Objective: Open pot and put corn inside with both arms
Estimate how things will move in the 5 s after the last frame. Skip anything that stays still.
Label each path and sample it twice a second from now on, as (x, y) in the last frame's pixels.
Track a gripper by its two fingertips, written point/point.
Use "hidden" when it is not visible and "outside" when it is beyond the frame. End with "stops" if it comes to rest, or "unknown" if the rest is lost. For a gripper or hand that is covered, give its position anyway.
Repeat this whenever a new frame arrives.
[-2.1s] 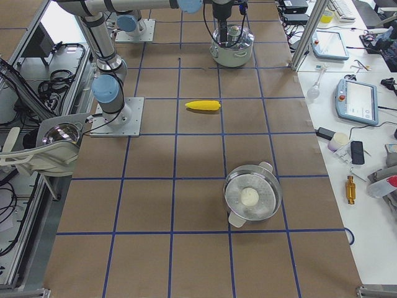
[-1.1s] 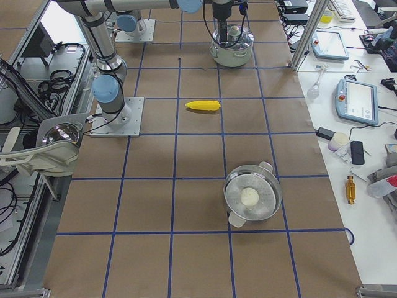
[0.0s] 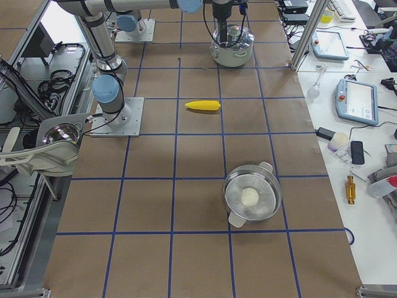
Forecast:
glass pot lid: (233, 35) (233, 35) (233, 35) (233, 35) (233, 35) (233, 35) (233, 35) (233, 35) (234, 33) (236, 30) (233, 24)
robot's left gripper: outside outside outside (236, 1)/(235, 9) (238, 14)/(238, 22) (238, 22)/(239, 31) (236, 24)/(238, 33) (234, 26)/(237, 35) (235, 29)/(236, 34) (236, 25)/(238, 30) (238, 8)/(240, 12)

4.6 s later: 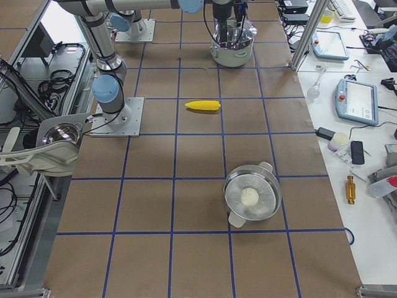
glass pot lid: (236, 29) (232, 23) (227, 16) (223, 12) (221, 17) (220, 18) stops
robot's left gripper: (237, 22)/(239, 27) (237, 5)/(239, 9) outside/(231, 3) (225, 6)/(226, 10) (223, 12)/(224, 15) (221, 13)/(222, 17) (220, 14)/(221, 18) (220, 11)/(221, 17) (222, 2)/(224, 9) outside outside

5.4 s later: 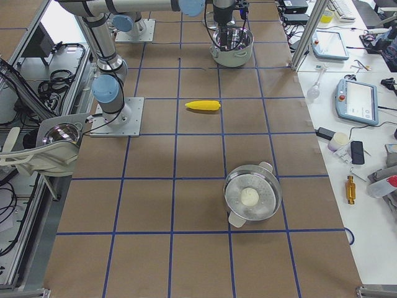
yellow corn cob: (203, 106) (203, 106) (203, 106) (203, 106) (203, 106) (213, 95) (226, 82) (235, 64) (235, 40) (233, 33) (233, 38)
robot's right gripper: (222, 39)/(223, 51) (223, 53)/(223, 66) (215, 79)/(214, 92) (209, 96)/(208, 109) (207, 101)/(206, 111) (209, 104)/(208, 109) (224, 91)/(224, 97) (241, 62)/(242, 67) (237, 38)/(237, 42) (234, 32)/(234, 37) (233, 35)/(233, 40)

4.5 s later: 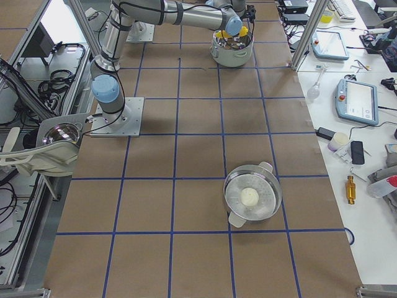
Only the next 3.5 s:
yellow corn cob: (233, 33) (233, 38) (234, 42) stops
robot's right gripper: (234, 32)/(234, 37) (233, 35)/(234, 40) (233, 31)/(234, 43) (236, 28)/(236, 41) (239, 32)/(238, 44) (230, 35)/(229, 46) stops

